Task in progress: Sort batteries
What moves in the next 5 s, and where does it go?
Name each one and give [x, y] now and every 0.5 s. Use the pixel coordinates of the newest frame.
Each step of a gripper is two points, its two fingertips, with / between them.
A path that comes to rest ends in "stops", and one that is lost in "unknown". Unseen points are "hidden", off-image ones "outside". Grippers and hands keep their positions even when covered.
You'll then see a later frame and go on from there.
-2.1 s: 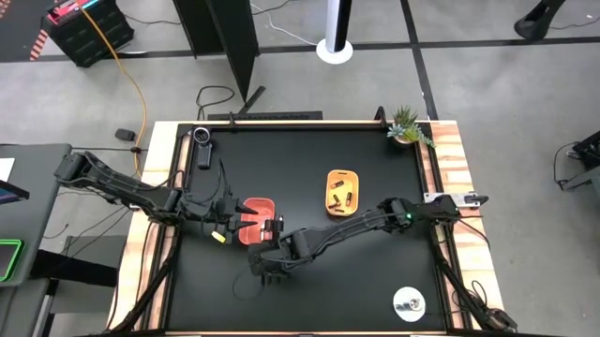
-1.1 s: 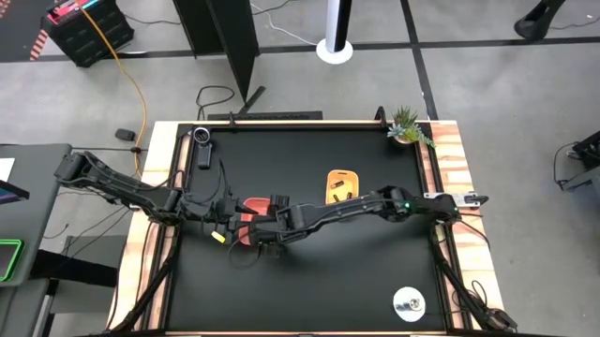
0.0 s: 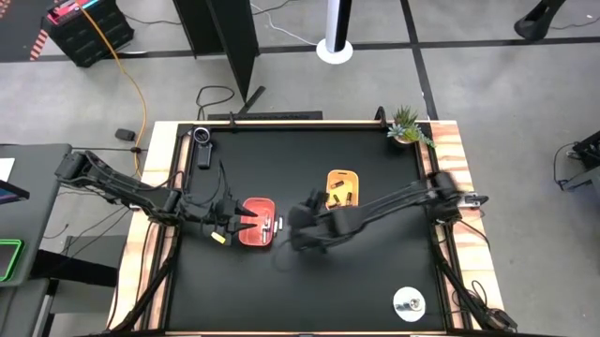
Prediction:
silver battery: [276, 227] [276, 227] [276, 227] [276, 227] [276, 227] [276, 227] [276, 227] [274, 226] [267, 227] [262, 226] [262, 223]
right gripper: [292, 227]/[296, 217] [291, 237]/[293, 220] [284, 235]/[286, 220] [277, 233]/[279, 220] [274, 232]/[276, 221] [274, 230]/[276, 224] [274, 229]/[276, 225] [272, 228]/[274, 224] [265, 229]/[267, 224] [261, 230]/[263, 224] [266, 234]/[268, 223]

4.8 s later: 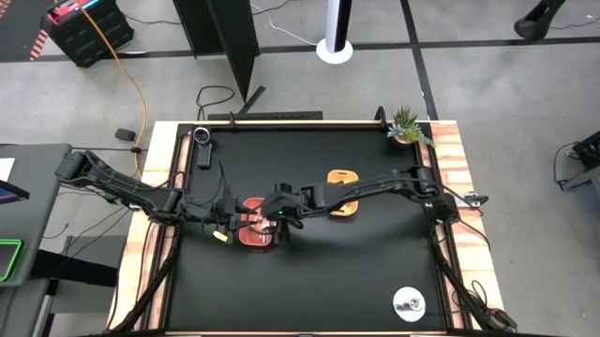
right gripper: [262, 231]/[264, 222] [272, 238]/[275, 225] [274, 237]/[277, 226] [275, 235]/[277, 226] [275, 233]/[277, 227] [275, 233]/[277, 227] [272, 231]/[274, 226] [262, 229]/[264, 224] [250, 226]/[252, 221] [252, 223]/[253, 214] [297, 206]/[298, 202]

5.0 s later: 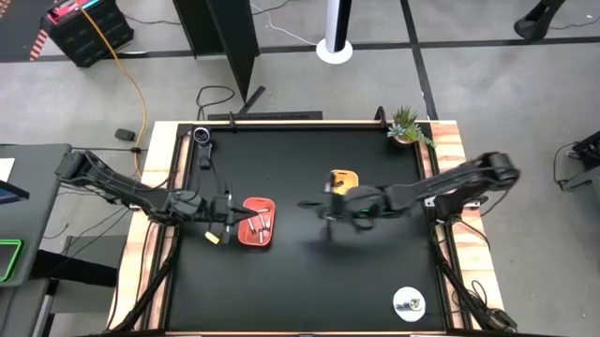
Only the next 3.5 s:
left gripper: [258, 213]/[257, 214] [248, 208]/[248, 210] [239, 205]/[239, 207] [234, 205]/[234, 207] stops
right gripper: [297, 206]/[298, 202] [332, 202]/[333, 199] [361, 199]/[362, 196] [366, 198]/[367, 196] [376, 194]/[376, 192] stops

